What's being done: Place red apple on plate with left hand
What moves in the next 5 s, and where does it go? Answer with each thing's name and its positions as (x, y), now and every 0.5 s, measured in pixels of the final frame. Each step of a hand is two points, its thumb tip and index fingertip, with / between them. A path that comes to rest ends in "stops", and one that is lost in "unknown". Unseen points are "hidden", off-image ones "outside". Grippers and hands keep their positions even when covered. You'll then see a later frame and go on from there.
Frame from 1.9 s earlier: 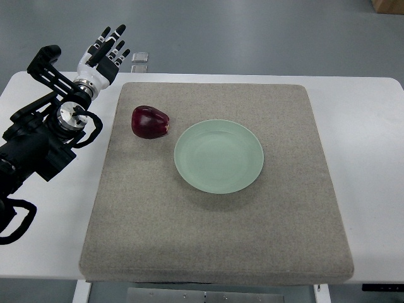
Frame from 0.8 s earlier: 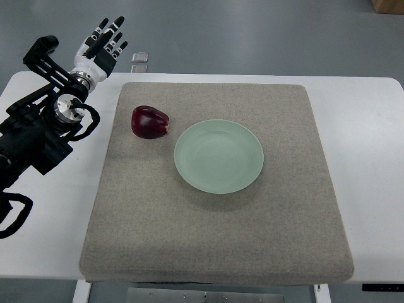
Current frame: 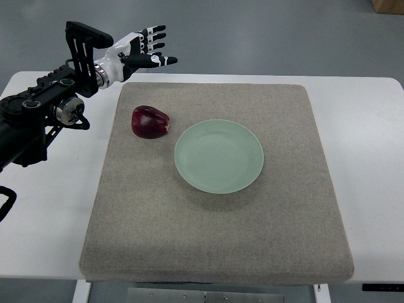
red apple: (150, 122) (150, 122) (150, 122) (150, 122) (150, 122) (150, 121) (150, 120) (151, 122) (174, 122) (197, 122) (214, 134)
black and white robot hand: (176, 60)/(165, 27) (168, 92)/(179, 48) (150, 113)/(178, 76) (141, 127)/(175, 93) (138, 138)/(173, 105) (140, 140)/(172, 111) (142, 138)/(169, 113) (145, 140)/(168, 116) (167, 141)/(193, 116) (190, 142)/(217, 117) (206, 154)/(235, 130)

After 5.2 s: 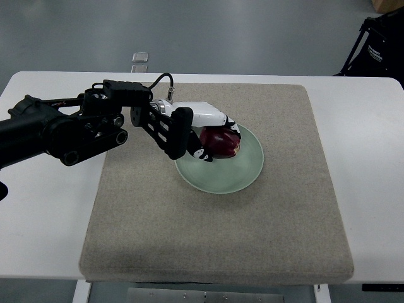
red apple: (220, 141) (221, 145) (226, 148) stops
black and white robot hand: (211, 160)/(240, 137) (213, 164)/(241, 141) (211, 166)/(248, 136) (200, 159)/(237, 127) (193, 128)/(223, 87) (184, 69)/(184, 20) (162, 28)/(138, 1) (146, 10)/(122, 2) (142, 9)/(120, 5) (140, 12)/(120, 8) (137, 15)/(121, 11)

